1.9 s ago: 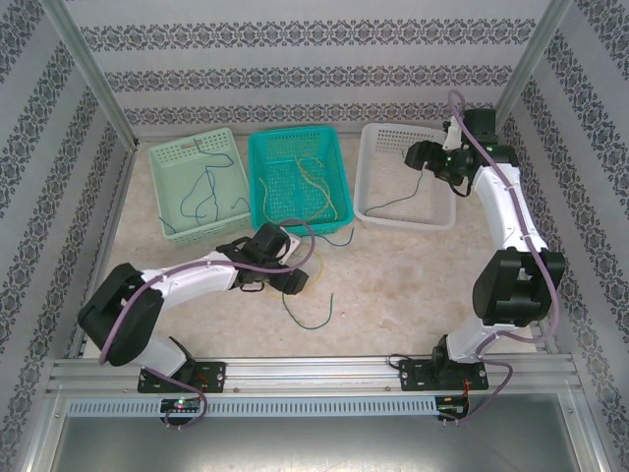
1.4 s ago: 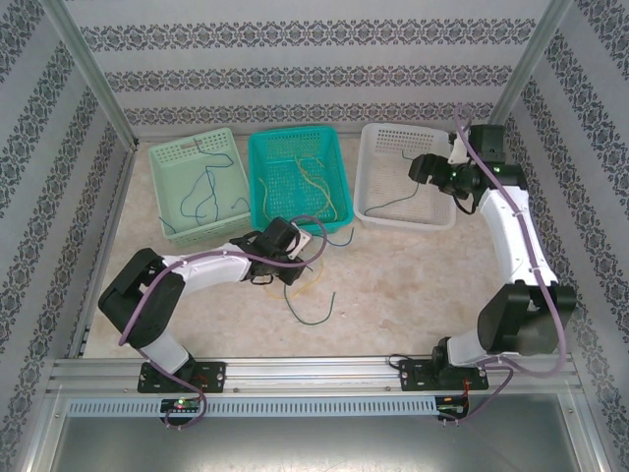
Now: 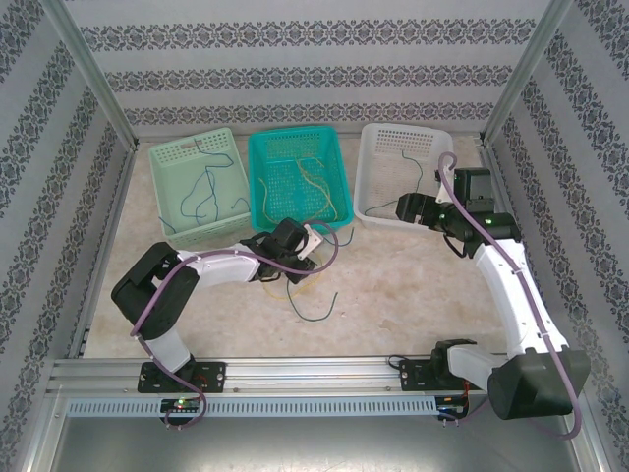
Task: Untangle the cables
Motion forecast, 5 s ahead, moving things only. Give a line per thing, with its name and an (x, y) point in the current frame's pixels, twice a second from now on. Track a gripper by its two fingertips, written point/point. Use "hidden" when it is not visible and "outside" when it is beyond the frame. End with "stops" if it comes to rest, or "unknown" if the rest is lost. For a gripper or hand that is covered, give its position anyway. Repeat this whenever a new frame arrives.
green cable: (307, 300) (310, 277) (313, 255) (316, 232) (325, 234) (336, 236) (361, 218) (409, 171) (401, 190) (395, 205) (393, 205)
robot's left gripper: (302, 260)/(309, 266) (306, 252)/(306, 252) (303, 220)/(303, 220) (300, 195)/(300, 195) (294, 205)/(294, 205) (284, 213)/(284, 213) (296, 205)/(315, 197) (274, 203)/(305, 198) (254, 213)/(288, 208) (245, 232)/(278, 228) (246, 268)/(272, 267)
robot's right gripper: (403, 206)/(433, 213) (403, 211)/(432, 218) (363, 224)/(386, 226) (342, 229)/(366, 234) (358, 218)/(359, 218) (385, 216)/(386, 216) (412, 200)/(412, 200) (454, 164)/(454, 164) (437, 168)/(437, 168) (420, 164)/(446, 179) (410, 150)/(438, 165)

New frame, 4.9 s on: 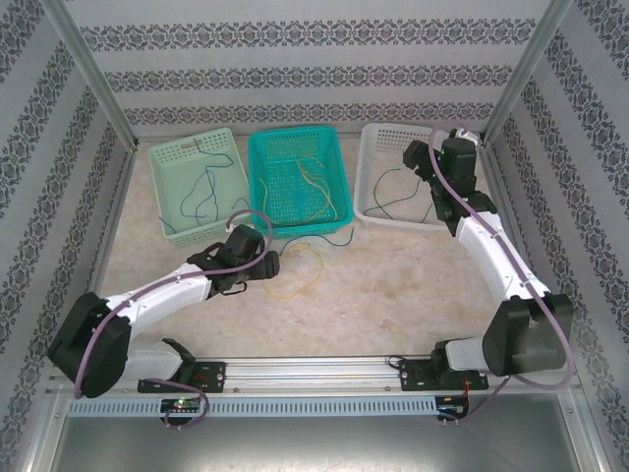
yellow cable: (294, 271) (293, 272) (293, 273) (291, 259) (289, 232) (286, 205) (285, 187) (283, 168) (285, 190) (293, 173) (294, 177)
robot's left gripper: (244, 264)/(272, 262) (255, 275)/(263, 275) (264, 279)/(264, 279) (277, 272)/(277, 272) (273, 229)/(273, 229) (272, 196)/(272, 196) (269, 158)/(269, 158) (269, 143)/(269, 143) (263, 178)/(263, 178) (271, 140)/(271, 140) (272, 138)/(273, 138)
robot's right gripper: (416, 148)/(443, 164) (412, 155)/(440, 170) (415, 156)/(443, 171) (398, 169)/(426, 180) (364, 196)/(387, 202) (350, 204)/(372, 210) (354, 203)/(376, 209) (359, 205)/(382, 211) (357, 207)/(380, 214) (360, 208)/(383, 216) (363, 211)/(386, 217)

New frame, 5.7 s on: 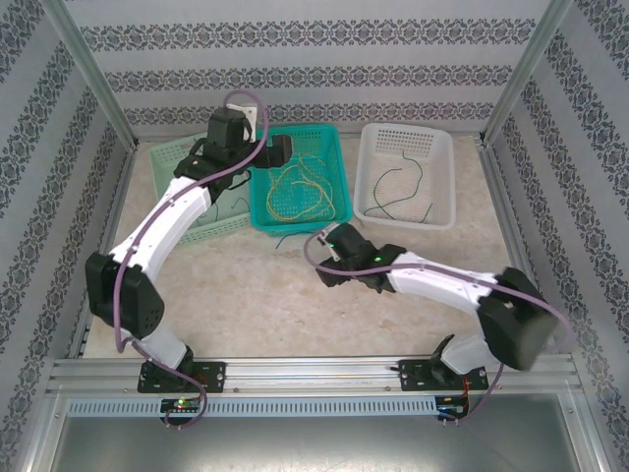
blue cable: (316, 238) (316, 238) (316, 238) hidden hidden hidden (313, 241) (293, 245) (226, 202) (192, 174) (190, 173)
robot's left gripper: (250, 143)/(285, 144) (232, 193)/(266, 190) (220, 229)/(252, 224) (241, 267)/(269, 266) (263, 246)/(289, 251) (277, 237)/(289, 240) (280, 251)/(280, 251) (262, 256)/(262, 256) (222, 209)/(222, 209) (183, 189)/(183, 189) (183, 195)/(183, 195)
robot's right gripper: (325, 268)/(346, 254) (313, 258)/(333, 243) (315, 250)/(337, 239) (305, 247)/(328, 238) (300, 244)/(324, 239) (301, 246)/(325, 243) (303, 249)/(328, 245) (306, 233)/(330, 231) (346, 222)/(370, 226) (365, 224)/(389, 231) (364, 227)/(388, 234)

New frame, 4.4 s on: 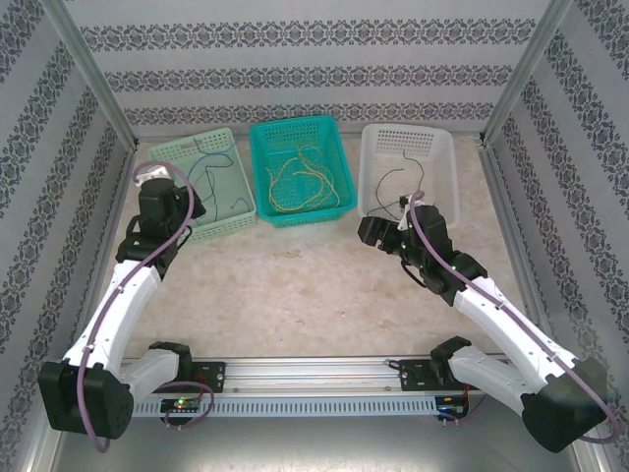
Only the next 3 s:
blue cable: (193, 174) (190, 173) (191, 180) (194, 192) stops
robot's left gripper: (189, 191)/(189, 191) (182, 192)/(182, 192) (185, 201)/(186, 200) (179, 209)/(194, 185) (166, 211)/(197, 194) (163, 228)/(198, 217) (174, 223)/(210, 220)
robot's right gripper: (364, 223)/(388, 230) (364, 227)/(388, 234) (365, 226)/(388, 234) (368, 226)/(391, 234) (402, 217)/(440, 221) (416, 219)/(451, 224) (407, 216)/(441, 217)

